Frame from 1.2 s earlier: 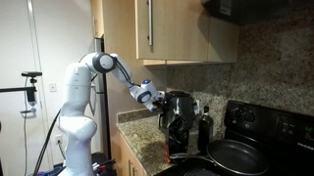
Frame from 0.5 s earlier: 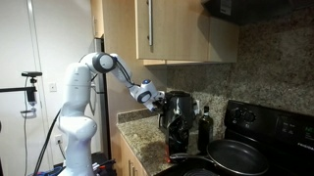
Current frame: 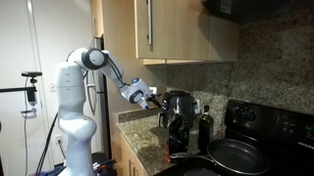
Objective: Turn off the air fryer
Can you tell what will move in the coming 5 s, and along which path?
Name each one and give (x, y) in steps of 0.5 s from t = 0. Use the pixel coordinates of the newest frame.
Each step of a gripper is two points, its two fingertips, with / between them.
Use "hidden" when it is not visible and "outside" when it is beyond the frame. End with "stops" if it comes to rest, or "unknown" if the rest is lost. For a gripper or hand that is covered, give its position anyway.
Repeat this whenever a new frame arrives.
gripper: (160, 107)/(155, 103) (157, 105)/(151, 101) (154, 103)/(149, 98) (158, 106)/(153, 101) (158, 109)/(154, 105) (159, 108)/(155, 103) stops

